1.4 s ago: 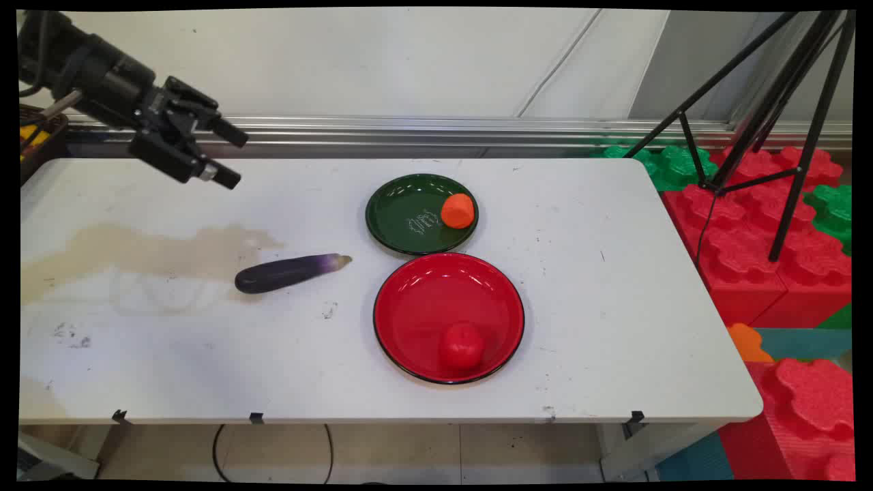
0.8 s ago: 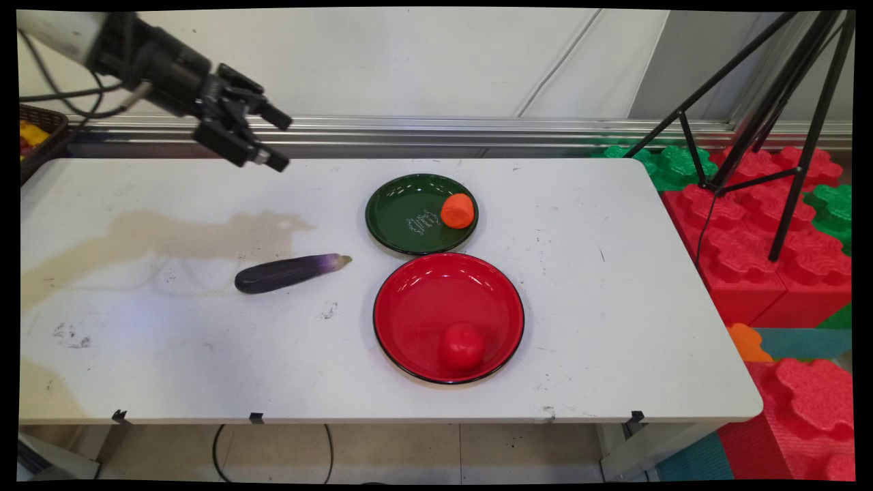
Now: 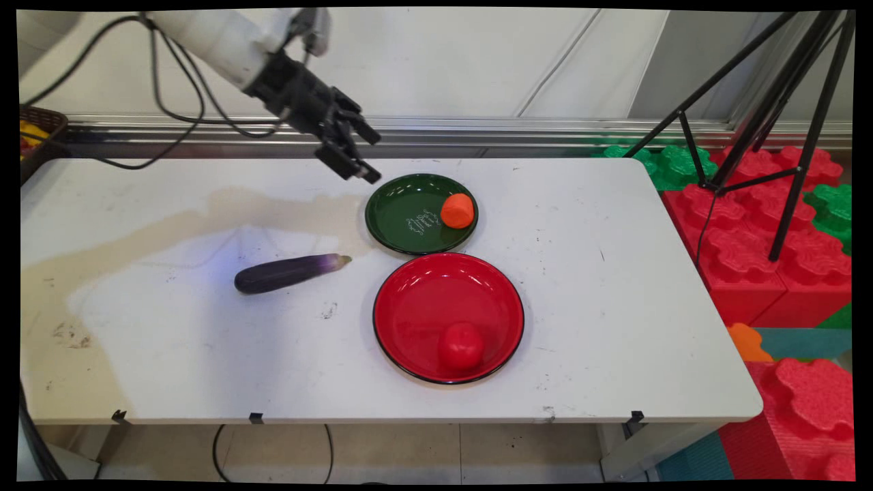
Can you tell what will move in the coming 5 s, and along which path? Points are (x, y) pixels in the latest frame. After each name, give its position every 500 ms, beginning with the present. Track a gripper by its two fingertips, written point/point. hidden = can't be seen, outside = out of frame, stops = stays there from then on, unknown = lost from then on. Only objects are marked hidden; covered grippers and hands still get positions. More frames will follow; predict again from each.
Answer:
orange fruit: (458, 210) (458, 210) (458, 210) (458, 210) (458, 210) (458, 210) (455, 207) (450, 204) (433, 193) (406, 177) (365, 171)
robot gripper: (377, 179)/(377, 139) (404, 194)/(405, 155) (430, 207)/(430, 170) (444, 219)/(445, 186) (453, 225)/(457, 194) (458, 225)/(461, 196) (457, 222)/(459, 195) (452, 217)/(453, 192) (436, 205)/(436, 182) (410, 189)/(409, 165) (370, 184)/(369, 158)

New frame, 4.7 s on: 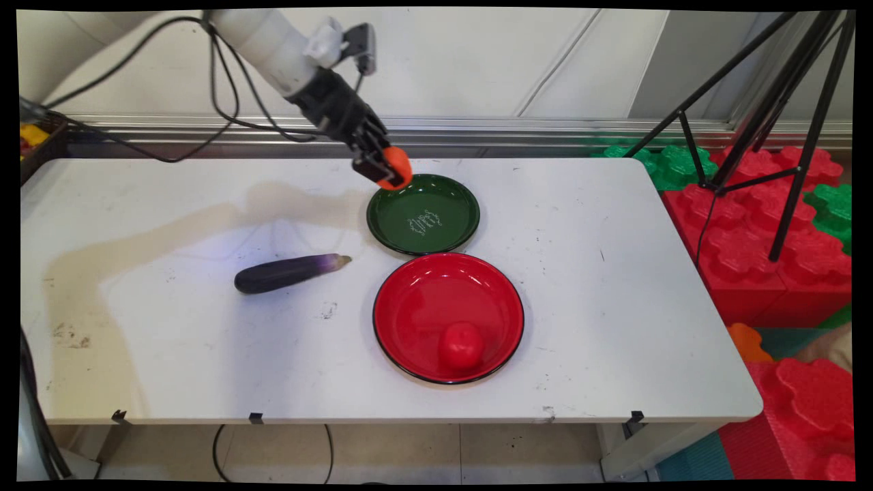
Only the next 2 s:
orange fruit: (393, 169) (341, 172) (312, 186) (294, 206) (299, 220)
robot gripper: (398, 181)/(397, 157) (345, 186)/(345, 160) (316, 201)/(316, 174) (299, 220)/(300, 194) (303, 233)/(305, 208)

